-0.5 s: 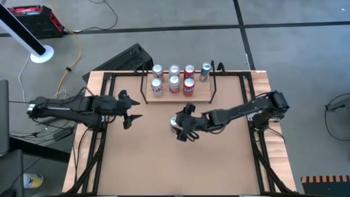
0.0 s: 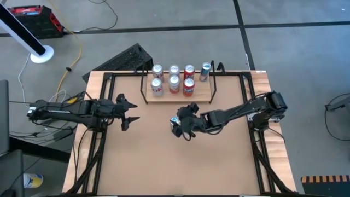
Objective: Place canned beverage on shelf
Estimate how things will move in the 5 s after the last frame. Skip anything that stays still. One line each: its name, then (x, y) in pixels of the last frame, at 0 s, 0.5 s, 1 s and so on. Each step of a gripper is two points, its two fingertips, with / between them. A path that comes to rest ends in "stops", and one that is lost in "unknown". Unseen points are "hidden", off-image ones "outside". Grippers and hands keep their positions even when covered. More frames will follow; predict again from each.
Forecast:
slim blue and silver can: (174, 125) (182, 124) (189, 122) (196, 121) (206, 102) (207, 88) stops
robot's right gripper: (170, 121)/(178, 111) (170, 122)/(178, 113) (173, 121)/(179, 115) (191, 120)/(195, 111) (205, 104)/(207, 94) (201, 88)/(202, 79) (205, 82)/(206, 74) (203, 85)/(204, 77) stops

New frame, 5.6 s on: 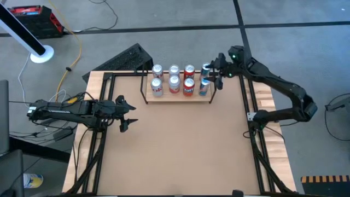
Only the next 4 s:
robot's right gripper: (203, 78)/(205, 68) (201, 106)/(201, 97) (202, 116)/(202, 113) (212, 105)/(212, 105) (214, 109)/(214, 108) stops

